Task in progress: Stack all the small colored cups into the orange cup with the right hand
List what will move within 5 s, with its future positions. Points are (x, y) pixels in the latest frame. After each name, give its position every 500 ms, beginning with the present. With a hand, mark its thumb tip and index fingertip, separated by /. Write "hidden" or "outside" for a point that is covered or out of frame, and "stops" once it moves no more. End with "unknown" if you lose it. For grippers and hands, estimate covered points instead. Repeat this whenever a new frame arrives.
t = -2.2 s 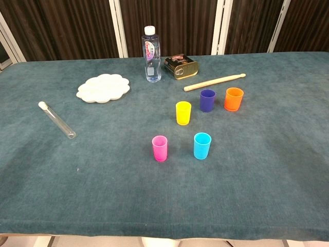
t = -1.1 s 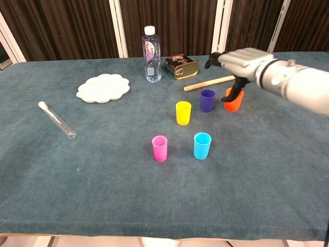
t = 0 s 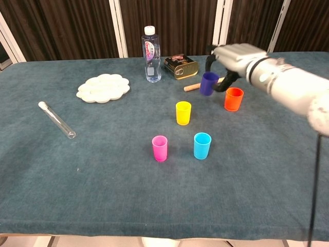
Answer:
dark blue cup: (209, 84) (233, 78) (235, 94) hidden hidden (234, 98) (234, 98) (234, 98) hidden hidden (234, 98)
yellow cup: (183, 113) (183, 113) (183, 113) (183, 113) (182, 113) (188, 94) (216, 79) (234, 81) hidden hidden (234, 98)
right robot hand: (214, 87)/(208, 72) (239, 81)/(232, 65) (242, 90)/(230, 60) (207, 107)/(192, 80) (188, 117)/(178, 99) (190, 99)/(185, 81) (217, 84)/(213, 67) (235, 87)/(230, 70) (230, 104)/(216, 80) (218, 128)/(191, 90) (210, 152)/(193, 137)

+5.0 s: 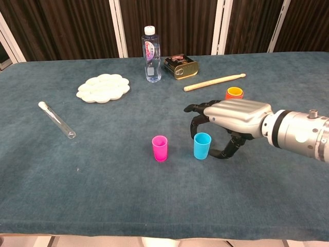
light blue cup: (202, 146) (210, 113) (228, 68) (236, 77) (235, 89) (234, 97) stops
pink cup: (160, 149) (160, 149) (160, 149) (160, 149) (160, 149) (160, 149) (160, 149) (161, 147) (179, 118) (218, 68) (232, 85)
right robot hand: (210, 152)/(193, 137) (214, 119)/(204, 104) (230, 74)/(225, 59) (237, 82)/(233, 67) (229, 94)/(221, 71) (199, 124)/(181, 92) (172, 151)/(154, 129) (165, 152)/(154, 136) (181, 123)/(175, 108) (219, 73)/(216, 57) (234, 86)/(230, 68)

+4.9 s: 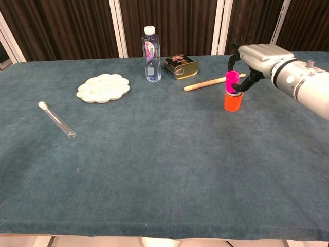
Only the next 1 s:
pink cup: (232, 82) (234, 97) (234, 97)
right robot hand: (233, 85)/(230, 71) (239, 91)/(229, 56) outside

